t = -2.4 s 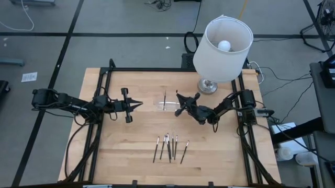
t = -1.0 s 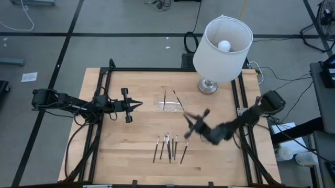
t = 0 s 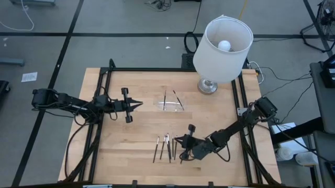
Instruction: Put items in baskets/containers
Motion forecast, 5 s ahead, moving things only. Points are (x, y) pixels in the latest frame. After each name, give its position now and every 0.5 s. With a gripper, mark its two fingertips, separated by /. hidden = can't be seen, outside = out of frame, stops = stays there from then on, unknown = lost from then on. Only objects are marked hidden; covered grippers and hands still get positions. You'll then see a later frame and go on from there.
thin black makeup brush: (184, 152) hidden hidden (184, 152) (186, 152) (187, 152) (190, 152) (194, 149) (197, 147) hidden hidden
robot's right gripper: (174, 139)/(174, 139) (169, 148)/(169, 148) (174, 170)/(174, 170) (177, 165)/(177, 165) (184, 166)/(184, 166) (192, 164)/(192, 164) (199, 155)/(199, 155) (199, 154)/(199, 154) (188, 150)/(188, 150) (198, 146)/(201, 144) (194, 148)/(200, 142)

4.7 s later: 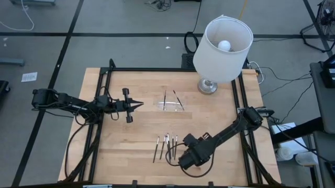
thin black makeup brush: hidden hidden hidden hidden hidden (184, 135) (167, 122) (166, 122) (162, 123) (155, 123) (154, 122)
robot's left gripper: (144, 103)/(144, 104) (144, 103)/(144, 104) (144, 103)/(144, 104) (144, 103)/(144, 104) (144, 103)/(144, 104) (142, 102)/(142, 103) (150, 114)/(150, 115) (150, 118)/(148, 122) (151, 114)/(148, 124) (153, 116)/(150, 126) (154, 116)/(150, 126)
robot's right gripper: (194, 148)/(199, 143) (195, 148)/(202, 143) (198, 149)/(203, 145) (200, 148)/(201, 147) (196, 144)/(196, 144) (185, 134)/(185, 133) (164, 119)/(164, 119) (166, 122)/(166, 122) (162, 121)/(162, 121) (154, 122)/(154, 122) (154, 120)/(154, 120)

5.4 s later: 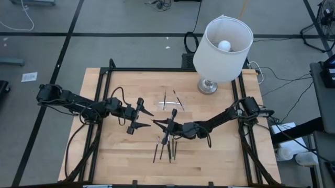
thin black makeup brush: (153, 121) (153, 121) (153, 121) (153, 120) (153, 120) (153, 115) (152, 110) (150, 108) (151, 102) (155, 99) (157, 98)
robot's left gripper: (154, 116)/(151, 125) (153, 118)/(151, 125) (153, 118)/(152, 124) (153, 120)/(152, 121) (153, 119)/(153, 120) (153, 117)/(153, 117) (149, 107)/(149, 107) (149, 106)/(149, 106) (150, 96)/(150, 96) (156, 92)/(156, 92) (160, 93)/(160, 93)
robot's right gripper: (154, 120)/(154, 120) (154, 120)/(154, 120) (154, 119)/(154, 119) (154, 120)/(154, 120) (154, 119)/(154, 119) (154, 121)/(155, 119) (161, 121)/(163, 117) (171, 128)/(171, 127) (182, 112)/(182, 112) (183, 106)/(183, 106) (182, 107)/(182, 107)

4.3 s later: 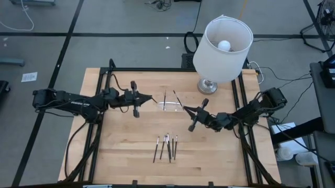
thin black makeup brush: (153, 99) (156, 98) (159, 97) (160, 97) (161, 97) (160, 98) (159, 99) (163, 100) stops
robot's left gripper: (152, 96)/(152, 97) (161, 94)/(161, 94) (159, 93)/(159, 93) (162, 95)/(162, 95) (160, 91)/(160, 92) (160, 92)/(160, 92) (159, 91)/(159, 92) (158, 90)/(160, 93) (159, 94)/(160, 98) (159, 104)/(159, 107) (157, 111)/(157, 111)

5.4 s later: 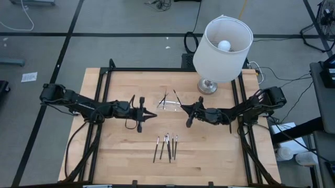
robot's left gripper: (157, 115)/(157, 116) (156, 122)/(155, 124) (156, 123)/(155, 125) (153, 121)/(153, 122) stops
robot's right gripper: (180, 106)/(180, 106) (178, 121)/(178, 121) (174, 140)/(174, 140) (174, 148)/(174, 148) (174, 153)/(174, 153) (174, 152)/(174, 152) (170, 152)/(170, 152) (170, 150)/(170, 150) (172, 148)/(172, 148) (173, 147)/(173, 147) (173, 145)/(173, 145)

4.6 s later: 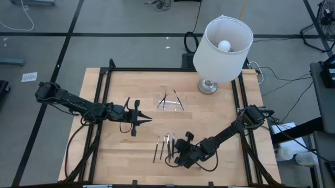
thin black makeup brush: (173, 146) (181, 145) (189, 144) (200, 142) (213, 142) hidden hidden hidden hidden hidden hidden
robot's right gripper: (173, 146)/(173, 146) (173, 145)/(173, 145) (171, 146)/(171, 146) (177, 145)/(177, 145) (218, 142)/(218, 142) (218, 141)/(218, 141) (219, 138)/(219, 138) (220, 130)/(220, 130) (210, 123)/(210, 123) (204, 123)/(204, 123) (199, 127)/(199, 127)

